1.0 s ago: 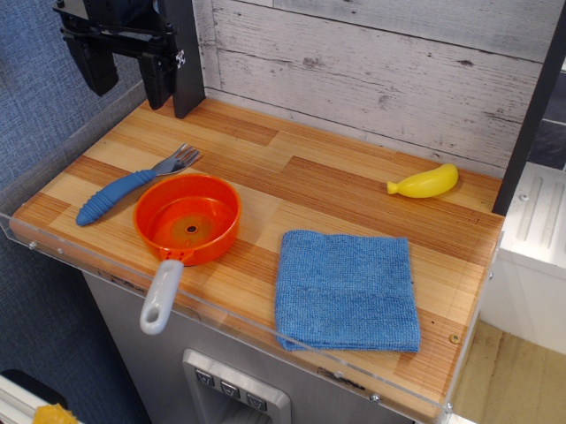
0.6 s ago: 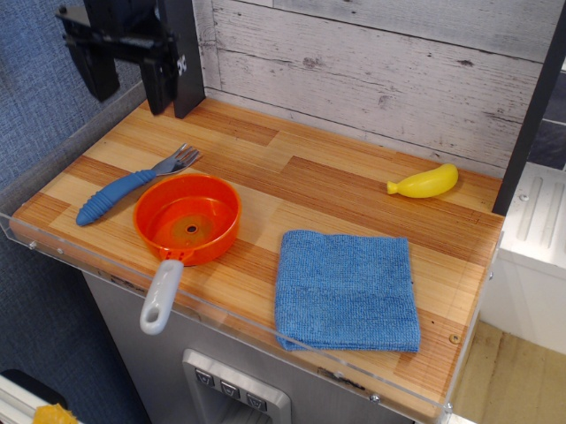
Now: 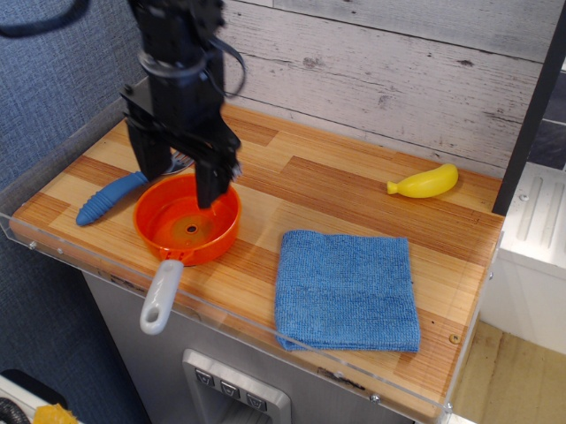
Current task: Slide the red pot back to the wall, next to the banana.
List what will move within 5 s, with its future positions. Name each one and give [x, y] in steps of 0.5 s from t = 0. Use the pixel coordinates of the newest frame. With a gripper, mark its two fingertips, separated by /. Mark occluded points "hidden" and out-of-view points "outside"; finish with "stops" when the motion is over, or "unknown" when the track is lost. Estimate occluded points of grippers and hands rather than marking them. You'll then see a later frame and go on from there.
red pot with gray handle: [184, 231] [184, 231] [184, 231] [178, 218] [167, 196] [156, 174] [189, 148] [231, 135] [249, 136] [261, 139] [268, 139]
black robot gripper: [156, 177]/[205, 206] [162, 213]/[207, 247] [170, 233]/[210, 270] [171, 226]/[203, 256] [174, 209]/[195, 228] [177, 192]/[187, 200] [216, 163]/[226, 168] [259, 147]/[271, 150] [278, 147]/[289, 150] [282, 148]/[299, 154] [269, 144]/[310, 158]

